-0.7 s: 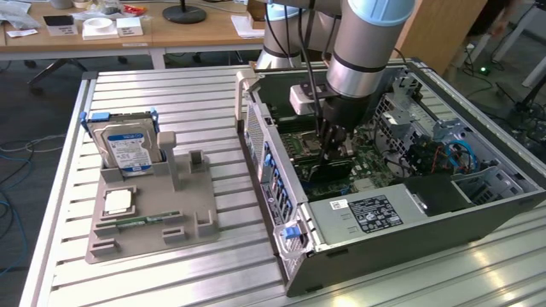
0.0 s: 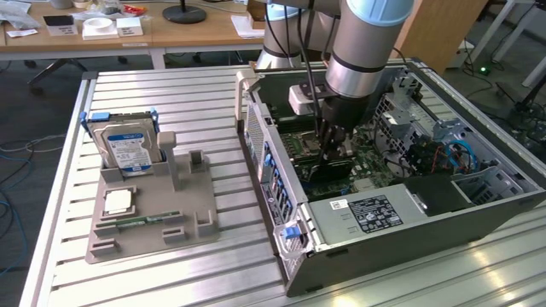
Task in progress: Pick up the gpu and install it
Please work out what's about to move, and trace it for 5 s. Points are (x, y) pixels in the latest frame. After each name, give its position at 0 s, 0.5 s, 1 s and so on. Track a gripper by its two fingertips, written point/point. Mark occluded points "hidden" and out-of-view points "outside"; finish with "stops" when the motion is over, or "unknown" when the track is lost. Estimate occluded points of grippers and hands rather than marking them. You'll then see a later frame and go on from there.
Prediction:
gripper: (322, 163)/(322, 163) (322, 163)/(322, 163) (321, 163)/(322, 163) (321, 163)/(322, 163) (322, 163)/(322, 163) (322, 161)/(322, 162) (323, 159)/(323, 159) (324, 156)/(324, 157) (325, 153)/(325, 153) (326, 149)/(326, 150) (327, 145)/(327, 145)

